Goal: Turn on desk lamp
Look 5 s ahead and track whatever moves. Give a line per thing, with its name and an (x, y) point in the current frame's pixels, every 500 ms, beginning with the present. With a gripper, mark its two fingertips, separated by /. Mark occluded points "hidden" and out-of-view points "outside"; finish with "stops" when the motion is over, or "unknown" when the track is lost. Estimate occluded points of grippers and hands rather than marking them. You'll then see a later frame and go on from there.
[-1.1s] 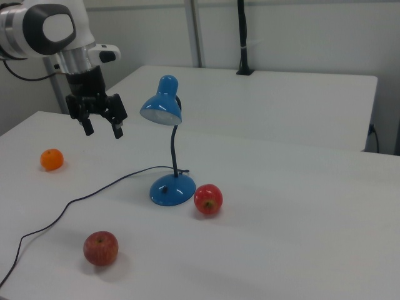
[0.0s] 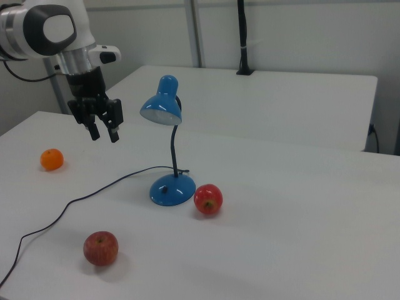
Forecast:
black robot gripper: (96, 139)/(115, 141) (104, 142)/(108, 142) (115, 162)/(118, 162) (126, 183)/(129, 182) (143, 193)/(146, 192) (157, 193)/(160, 192) (162, 192)/(165, 190) (164, 191)/(168, 190) stops

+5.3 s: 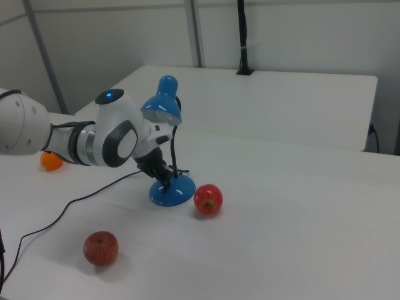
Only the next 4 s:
black robot gripper: (165, 189)/(168, 187) (164, 190)/(167, 189) (164, 191)/(167, 190) (164, 192)/(167, 190) (165, 191)/(169, 190) (153, 189)/(156, 188) (138, 186)/(141, 185) (123, 181)/(127, 180) (112, 148)/(116, 147)

